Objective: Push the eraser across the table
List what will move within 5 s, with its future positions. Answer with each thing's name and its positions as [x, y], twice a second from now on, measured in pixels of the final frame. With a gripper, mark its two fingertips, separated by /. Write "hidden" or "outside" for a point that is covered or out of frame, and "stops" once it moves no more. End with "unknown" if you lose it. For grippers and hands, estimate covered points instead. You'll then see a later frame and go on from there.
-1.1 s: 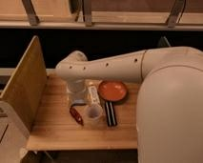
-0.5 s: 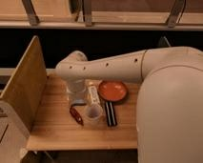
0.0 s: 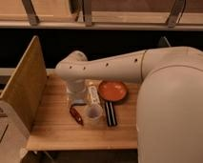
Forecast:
clear plastic cup: [94, 114] [94, 114] [94, 114] [94, 114] [94, 114] [94, 114] [94, 117] [89, 120] stops
robot's right gripper: [71, 107]/[91, 104] [71, 107]/[91, 104] [75, 106]/[87, 105] [84, 95]/[86, 95] [89, 92]/[91, 92] [91, 98]/[92, 98] [101, 103]/[102, 103] [107, 107]/[108, 107] [106, 107]/[107, 107] [102, 112]/[103, 112] [98, 112]/[99, 112]

